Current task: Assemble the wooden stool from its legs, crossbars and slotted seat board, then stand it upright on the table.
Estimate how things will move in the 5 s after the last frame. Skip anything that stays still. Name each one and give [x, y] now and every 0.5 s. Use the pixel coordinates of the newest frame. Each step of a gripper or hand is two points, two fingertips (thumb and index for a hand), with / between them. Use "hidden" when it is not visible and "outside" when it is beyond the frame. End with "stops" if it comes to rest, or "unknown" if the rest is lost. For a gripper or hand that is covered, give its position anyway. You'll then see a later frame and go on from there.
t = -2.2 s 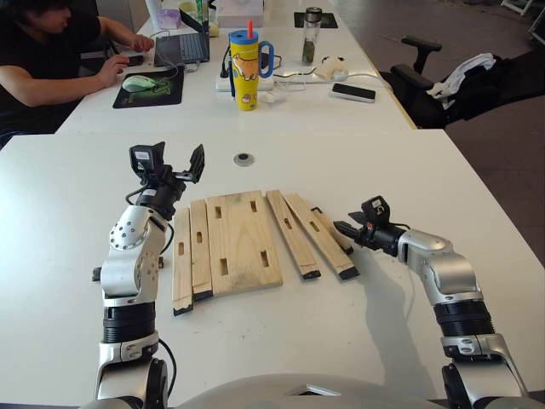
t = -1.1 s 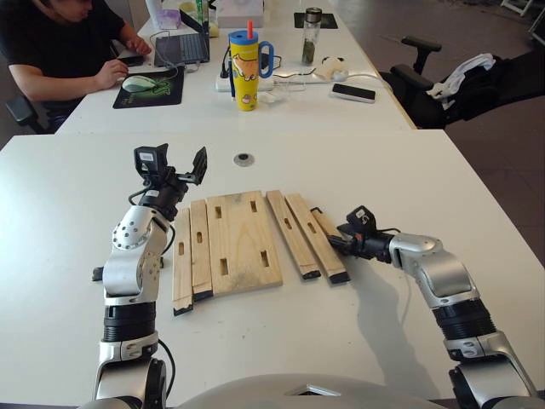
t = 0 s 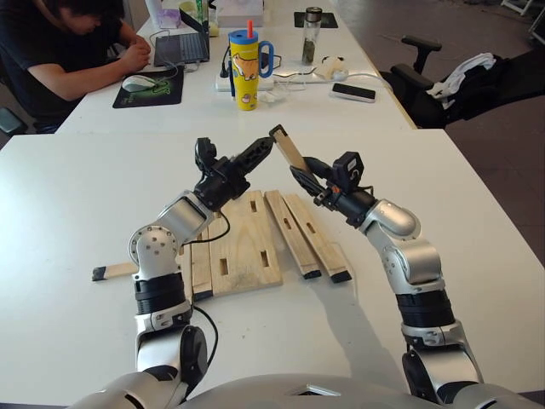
short wooden crossbar with black ends: [293, 155] [286, 162] [282, 167] [262, 164] [233, 175] [206, 197] [178, 220] [173, 216] [170, 224] stops
left gripper: [266, 138]/[273, 139] [266, 134]/[274, 136] [262, 135]/[272, 138] [238, 129]/[248, 132] [206, 141]/[217, 143] [177, 169]/[187, 169] [148, 197]/[158, 196] [140, 192]/[150, 191] [139, 202]/[149, 201] stops
right gripper: [290, 167]/[304, 158] [281, 172]/[294, 163] [276, 176]/[289, 165] [279, 186]/[293, 172] [288, 193]/[302, 179] [297, 196]/[311, 182] [307, 198]/[321, 186] [304, 201]/[318, 189] [304, 202]/[318, 190] [302, 204]/[316, 192] [300, 206]/[313, 194]

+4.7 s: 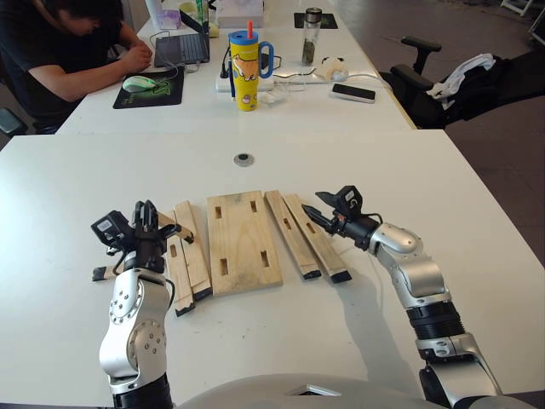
short wooden crossbar with black ends: [170, 225] [170, 226] [180, 223] [190, 219] [193, 217] stops
left gripper: [139, 202]/[149, 201] [139, 203]/[149, 203] [163, 196]/[171, 196] [182, 194]/[190, 195] [188, 194]/[196, 194] [173, 131]/[190, 133] [177, 133]/[191, 133] [185, 154]/[194, 153] [181, 139]/[189, 138] [156, 79]/[163, 78] [190, 159]/[198, 158]
right gripper: [301, 204]/[315, 193] [299, 207]/[312, 195] [295, 207]/[308, 195] [290, 211]/[304, 199] [289, 212]/[302, 199] [288, 211]/[302, 199] [287, 211]/[301, 199] [286, 211]/[300, 199] stops

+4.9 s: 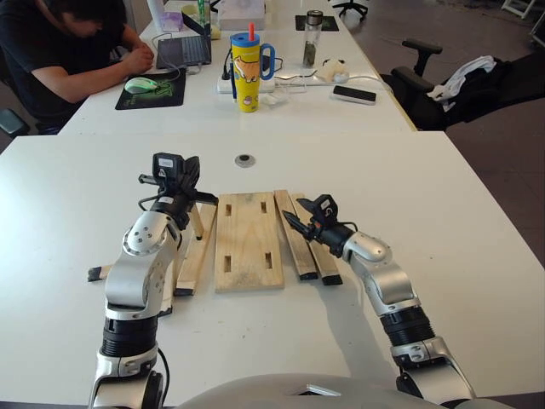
wooden leg with black tip: [197, 245] [197, 244] [197, 243] [197, 243] [194, 239] [212, 229] [244, 215] [277, 201] [280, 206] [283, 212] [299, 223]
short wooden crossbar with black ends: [195, 216] [195, 216] [194, 215] [194, 215] [191, 212] [203, 200] [229, 183] [254, 166] [256, 171] [258, 176] [270, 189]
left gripper: [192, 158]/[198, 157] [182, 163]/[198, 165] [172, 168]/[197, 172] [177, 185]/[199, 190] [179, 194]/[191, 196] [189, 178]/[198, 181] [209, 153]/[218, 159] [229, 128]/[238, 136] [230, 130]/[236, 141] [230, 133]/[235, 146] [209, 127]/[206, 143]
right gripper: [282, 210]/[295, 199] [285, 211]/[299, 200] [288, 212]/[303, 201] [288, 214]/[302, 204] [286, 216]/[301, 206] [290, 210]/[304, 198] [297, 199]/[308, 185] [303, 187]/[313, 172] [303, 187]/[312, 175] [304, 186]/[311, 178] [315, 193]/[322, 187]

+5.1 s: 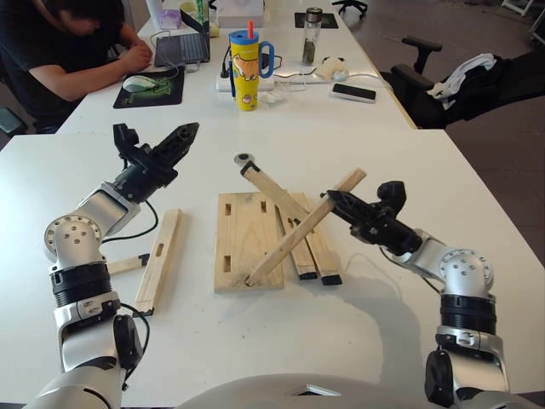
slotted wooden seat board: [249, 240] [249, 240] [249, 240] [249, 235] [247, 232] [247, 225] [246, 224] [250, 219] [248, 210] [247, 203] [247, 202]
wooden leg with black tip: [306, 227] [413, 166] [381, 159] [324, 195] [304, 203] [294, 200] [284, 207] [283, 206] [278, 196] [277, 187] [276, 187]
short wooden crossbar with black ends: [275, 193] [381, 130] [342, 120] [280, 174] [261, 193] [248, 200] [239, 211] [239, 209] [236, 197] [236, 189] [236, 190]
left gripper: [198, 124]/[192, 140] [266, 241]/[267, 278] [262, 265]/[260, 298] [261, 253]/[263, 284] [260, 250]/[260, 279] [259, 249]/[258, 279] [259, 249]/[260, 279] [260, 243]/[265, 271] [257, 232]/[266, 257] [259, 225]/[269, 245] [260, 224]/[271, 243]
right gripper: [321, 196]/[328, 191] [434, 141]/[446, 135] [400, 127]/[410, 127] [332, 160]/[335, 169] [307, 172]/[308, 185] [291, 173]/[293, 192] [277, 185]/[279, 206] [279, 196]/[278, 218] [302, 188]/[299, 209] [306, 106]/[308, 109] [267, 90]/[269, 83]
hand on the left: [141, 53]/[150, 52] [139, 53]/[147, 52] [141, 53]/[149, 52] [141, 53]/[149, 52] [140, 53]/[148, 52] [140, 53]/[149, 52] [143, 56]/[152, 55] [147, 59]/[155, 59] [146, 63]/[154, 62] stops
hand on the right: [141, 48]/[150, 51] [139, 48]/[147, 51] [141, 48]/[149, 51] [141, 48]/[149, 51] [140, 48]/[148, 51] [140, 48]/[149, 51] [143, 51]/[151, 55] [146, 54]/[154, 58] [145, 57]/[153, 61] stops

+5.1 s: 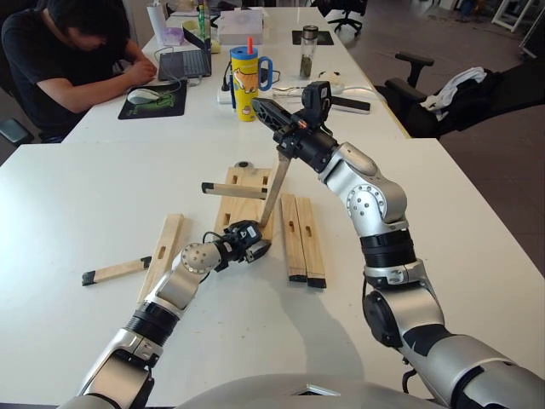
wooden leg with black tip: [293, 237] [293, 235] [292, 234] [292, 234] [292, 234] [292, 234] [292, 234] [292, 231] [315, 161] [330, 85] [300, 166]
wooden leg with black tip: [310, 242] [310, 240] [310, 239] [310, 239] [316, 236] [320, 233] [321, 233] [323, 232] stops
left gripper: [260, 224]/[271, 243] [253, 225]/[268, 245] [241, 228]/[260, 248] [234, 230]/[255, 249] [232, 232]/[254, 249] [235, 233]/[257, 250] [239, 231]/[262, 247] [242, 231]/[264, 248] [246, 229]/[269, 246] [262, 216]/[280, 235] [262, 197]/[272, 216]
right gripper: [253, 106]/[253, 99] [319, 120]/[320, 113] [315, 191]/[314, 185] [295, 234]/[293, 230] [298, 249]/[295, 245] [289, 254]/[286, 247] [289, 263]/[282, 252] [298, 259]/[291, 251] [314, 194]/[305, 186] [340, 131]/[320, 133] [329, 205]/[319, 223]
hand on the left: [146, 66]/[155, 66] [144, 60]/[152, 59] [142, 58]/[150, 57] [142, 57]/[151, 56] [142, 57]/[151, 56] [142, 56]/[151, 55] stops
hand on the right: [146, 61]/[154, 66] [143, 54]/[151, 58] [141, 53]/[149, 56] [141, 52]/[150, 56] [141, 52]/[150, 55] [141, 51]/[150, 55] stops

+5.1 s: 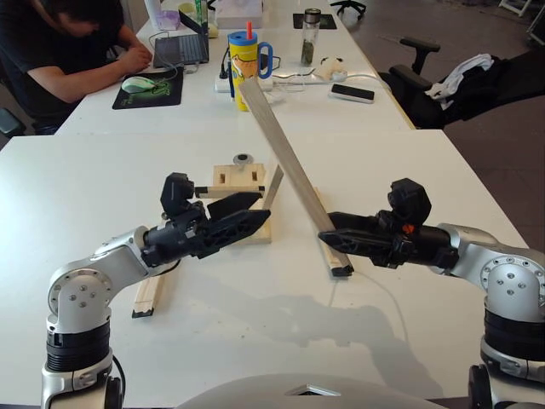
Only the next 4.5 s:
slotted wooden seat board: [240, 204] [240, 204] [240, 204] [240, 204] [240, 204] [242, 199] [252, 198] [256, 198] stops
wooden leg with black tip: [272, 185] [272, 185] [272, 185] [272, 185] [272, 185] [278, 175] [298, 166] [306, 165] stops
wooden leg with black tip: [296, 177] [294, 233] [293, 252] [290, 253] [217, 236] [161, 200] [157, 184] [177, 170] [196, 177] [215, 184]
wooden leg with black tip: [326, 231] [326, 231] [326, 231] [326, 231] [326, 231] [325, 223] stops
short wooden crossbar with black ends: [230, 192] [230, 192] [230, 192] [230, 192] [230, 192] [236, 185] [259, 181] [267, 181] stops
left gripper: [261, 194]/[271, 213] [258, 193]/[274, 210] [272, 200]/[273, 213] [268, 204]/[269, 214] [198, 197]/[202, 201] [142, 167]/[146, 171] [137, 150]/[142, 155] [160, 137]/[166, 144] [186, 147]/[193, 158] [211, 157]/[220, 172]
right gripper: [328, 215]/[318, 235] [326, 253]/[325, 280] [324, 268]/[324, 296] [324, 268]/[324, 295] [308, 228]/[305, 244] [247, 217]/[243, 211] [247, 219]/[243, 211] [255, 240]/[249, 231] [263, 236]/[257, 225] [272, 231]/[266, 218]

